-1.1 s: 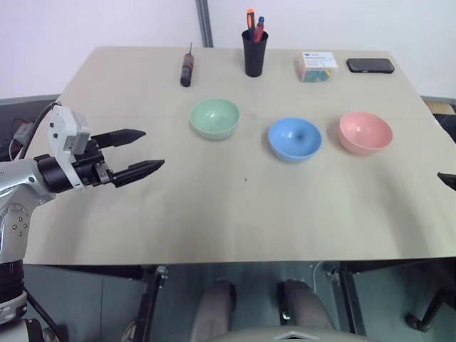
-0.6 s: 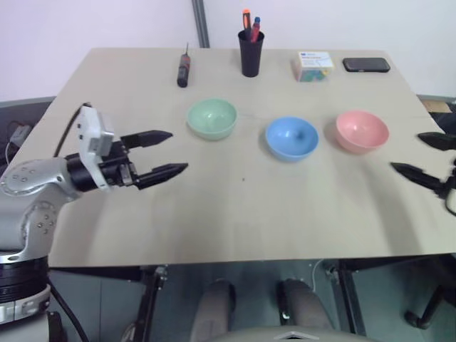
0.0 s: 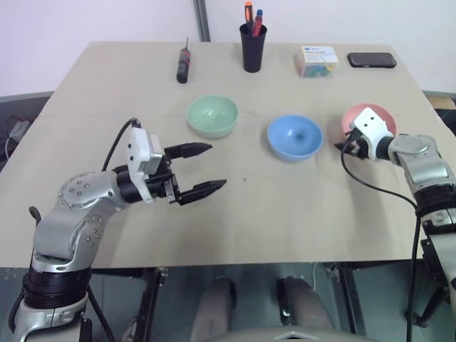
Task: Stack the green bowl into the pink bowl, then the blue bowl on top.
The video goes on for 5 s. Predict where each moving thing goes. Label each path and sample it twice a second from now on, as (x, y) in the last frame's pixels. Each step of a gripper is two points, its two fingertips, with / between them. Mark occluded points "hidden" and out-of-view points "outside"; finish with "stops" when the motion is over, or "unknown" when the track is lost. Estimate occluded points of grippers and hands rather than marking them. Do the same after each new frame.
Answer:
pink bowl: (368, 125) (364, 131) (340, 174) (307, 173) (311, 173) (314, 173) (315, 173) (311, 171) stops
green bowl: (213, 116) (213, 117) (212, 118) (212, 118) (215, 117) (218, 116) (219, 115) (214, 115) (220, 111) (258, 126) (289, 152)
blue bowl: (295, 138) (294, 138) (290, 137) (288, 133) (290, 131) (292, 130) (293, 129) (290, 128) stops
left gripper: (212, 146)/(227, 181) (213, 145)/(228, 180) (212, 143)/(226, 177) (214, 145)/(229, 181) (199, 132)/(217, 165) (184, 118)/(206, 148) (193, 113)/(211, 139) (222, 118)/(227, 141) (226, 128)/(229, 135) (256, 129)/(255, 145) (281, 134)/(274, 161)
right gripper: (353, 128)/(334, 145) (350, 144)/(340, 152) (335, 190)/(323, 203) (308, 172)/(294, 200) (295, 150)/(280, 182) (281, 129)/(267, 163) (296, 121)/(278, 155) (338, 125)/(311, 156) (357, 133)/(328, 162) (371, 142)/(339, 170) (380, 147)/(348, 176)

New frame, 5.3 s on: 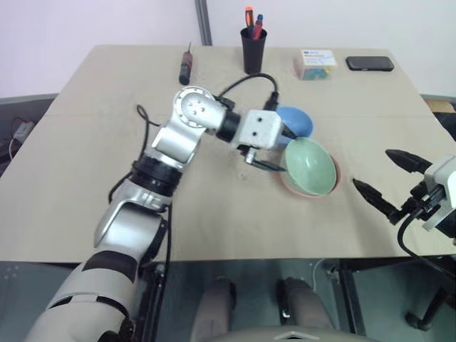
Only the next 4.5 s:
pink bowl: (311, 172) (316, 173) (318, 174) (321, 175) (321, 175) (321, 175) (322, 175) (325, 176) (317, 173) (318, 175)
green bowl: (309, 167) (314, 167) (316, 167) (318, 168) (318, 168) (318, 168) (320, 169) (323, 170) (317, 167) (318, 167)
blue bowl: (288, 128) (291, 128) (293, 128) (293, 128) (293, 128) (293, 128) (296, 121) (334, 103) (326, 166) (326, 169)
left gripper: (296, 138)/(286, 170) (284, 127)/(272, 151) (291, 130)/(277, 149) (289, 140)/(284, 145) (294, 127)/(282, 141) (298, 135)/(283, 152) (296, 141)/(289, 148) (318, 128)/(314, 136) (321, 153)/(301, 175) (300, 125)/(297, 152)
right gripper: (385, 151)/(353, 180) (380, 155)/(346, 182) (395, 162)/(357, 188) (401, 157)/(361, 182) (404, 157)/(363, 182) (403, 157)/(363, 182) (403, 160)/(362, 185) (418, 163)/(376, 188) (420, 164)/(378, 189) (403, 166)/(368, 191)

